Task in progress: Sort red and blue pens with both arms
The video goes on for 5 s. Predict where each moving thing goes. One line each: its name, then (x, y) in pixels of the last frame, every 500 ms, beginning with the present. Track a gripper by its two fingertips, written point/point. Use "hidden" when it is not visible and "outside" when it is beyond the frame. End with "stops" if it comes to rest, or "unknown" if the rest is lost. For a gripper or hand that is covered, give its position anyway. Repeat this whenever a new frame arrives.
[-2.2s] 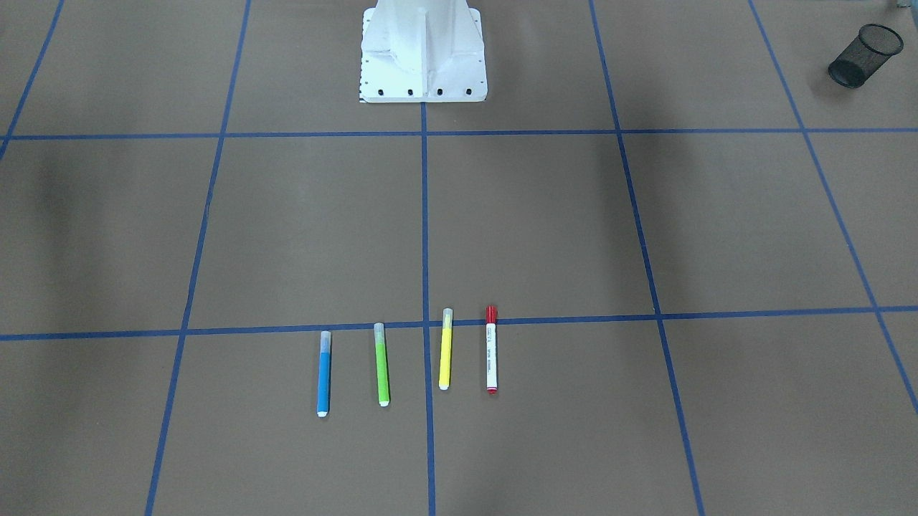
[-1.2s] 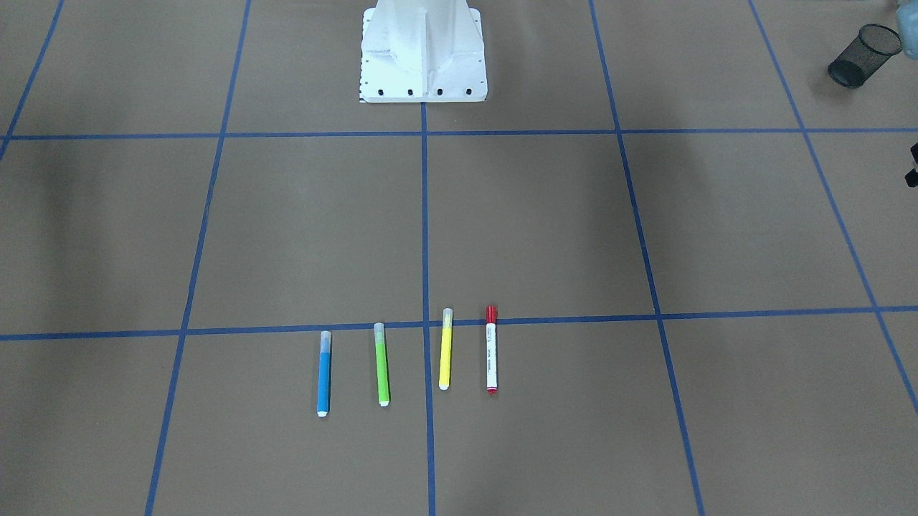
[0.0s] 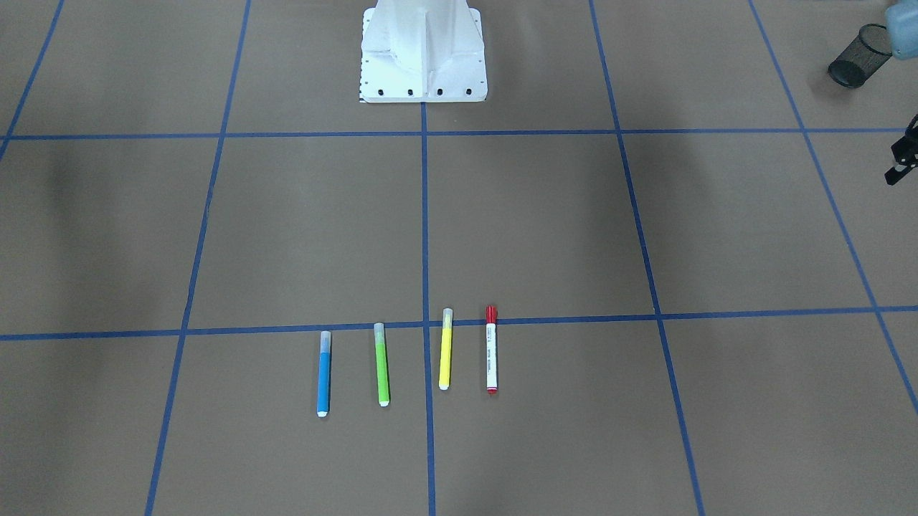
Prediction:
robot's left gripper: outside/(888, 184) outside/(888, 184) outside/(888, 185) outside/(878, 190) (861, 234)/(805, 217) (741, 276)/(687, 259) (627, 291)/(574, 282) (551, 320)/(502, 316) (526, 336)/(480, 332) (511, 359)/(473, 355) (512, 370)/(479, 366)
robot's right gripper: outside outside outside outside (7, 205)/outside (13, 206)/outside (17, 205)/outside (26, 203)/outside (34, 203)/outside (53, 206)/outside (55, 206)/outside

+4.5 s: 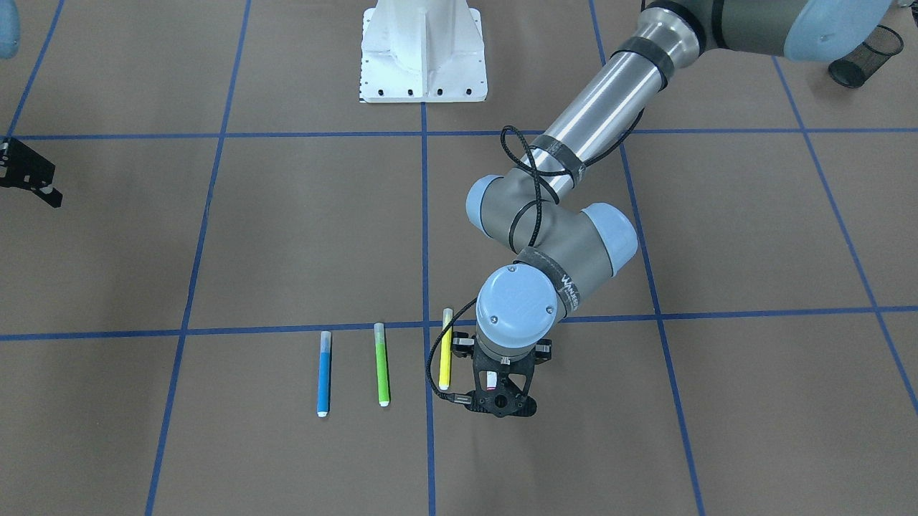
red and white marker pen: (491, 348) (491, 348) (491, 348) (491, 348) (489, 348) (487, 348) (479, 340) (540, 300) (625, 255) (713, 209) (810, 179)
robot's left gripper: (512, 359)/(473, 355) (511, 370)/(479, 366) (504, 367)/(478, 364) (493, 366)/(483, 365) (493, 366)/(484, 365) (489, 366)/(480, 365) (487, 353)/(478, 352) (544, 315)/(535, 314) (632, 266)/(623, 264) (717, 224)/(708, 224) (818, 193)/(810, 192)
robot's right gripper: (53, 206)/outside (55, 206)/outside (55, 205)/outside (55, 205)/outside (54, 204)/outside (53, 204)/outside (54, 207)/outside (61, 217)/outside (110, 234)/(44, 247) (194, 250)/(130, 261) (234, 274)/(171, 283)

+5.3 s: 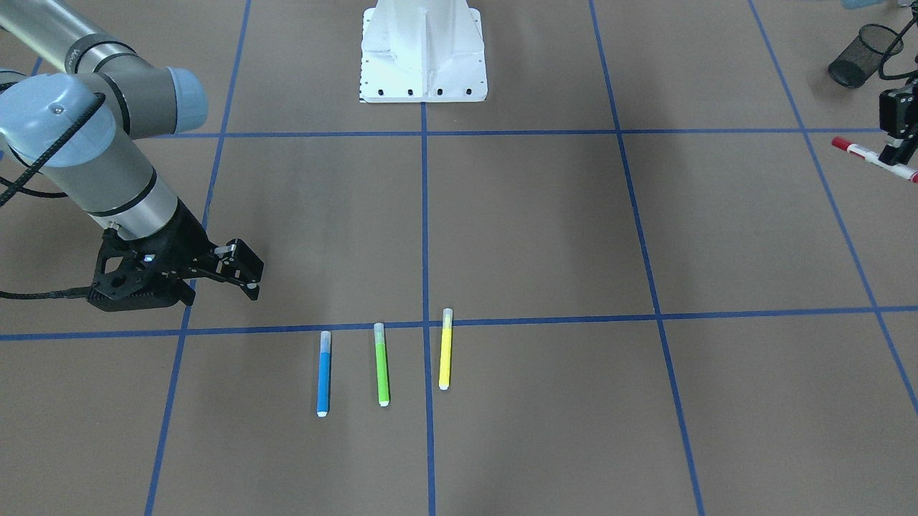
red and white marker pen: (876, 159) hidden hidden hidden (901, 23) (889, 34) (871, 51) stops
robot's left gripper: (883, 170)/(875, 170) outside outside outside outside/(914, 28) (917, 28)/(911, 28) outside/(897, 34) outside outside outside outside
robot's right gripper: (255, 297)/(195, 304) (280, 313)/(222, 317) (284, 315)/(227, 319) (283, 316)/(226, 320) (283, 319)/(226, 322) (283, 320)/(225, 323) (284, 321)/(226, 324) (296, 342)/(238, 343) (315, 356)/(263, 353) (322, 359)/(274, 359) (333, 362)/(290, 365)

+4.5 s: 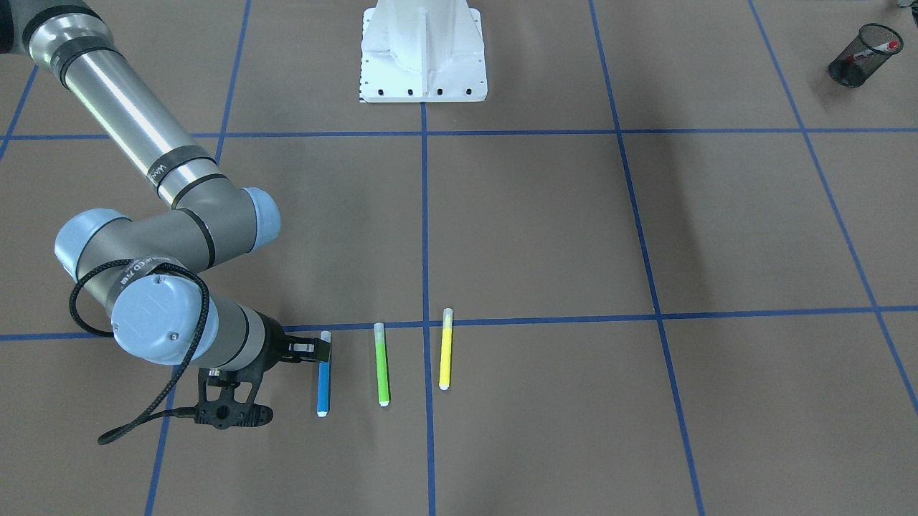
blue marker pen: (323, 373) (323, 373) (323, 373) (323, 373) (323, 373) (322, 373) (318, 378) (306, 392) (252, 372) (166, 336) (90, 305)
robot's right gripper: (323, 359)/(274, 359) (333, 362)/(291, 365) (333, 362)/(297, 365) (337, 366)/(307, 368) (338, 364)/(311, 367) (331, 365)/(318, 366) (330, 365)/(320, 366) (315, 383)/(305, 384) (245, 381)/(235, 383) (160, 333)/(150, 335) (100, 296)/(89, 297)

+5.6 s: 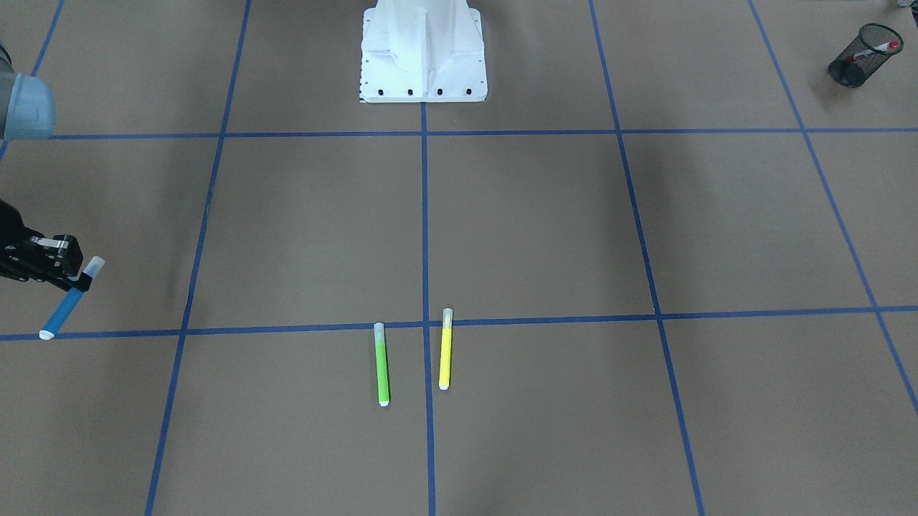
robot's right gripper: (66, 281)/(56, 282) outside outside outside outside outside outside outside outside outside outside

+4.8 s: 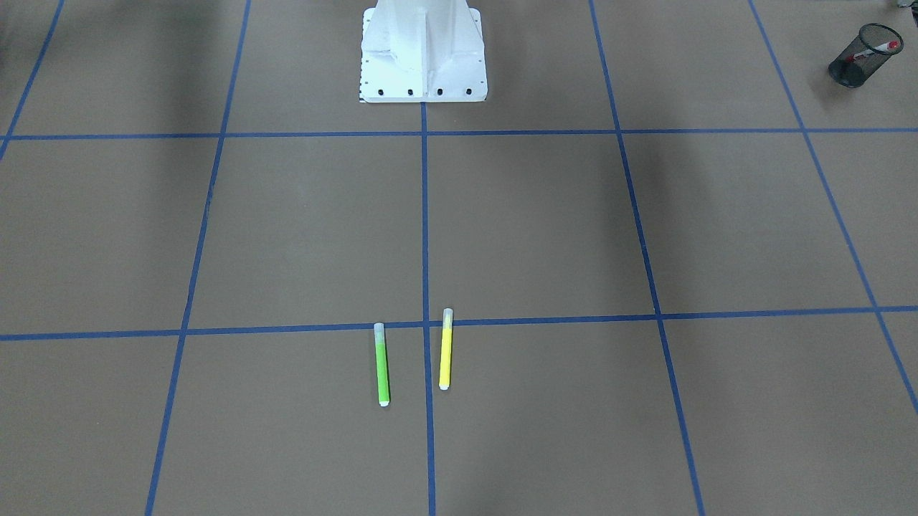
robot's left gripper: outside outside outside outside outside outside outside outside outside outside/(886, 193) (915, 207)/(871, 202)

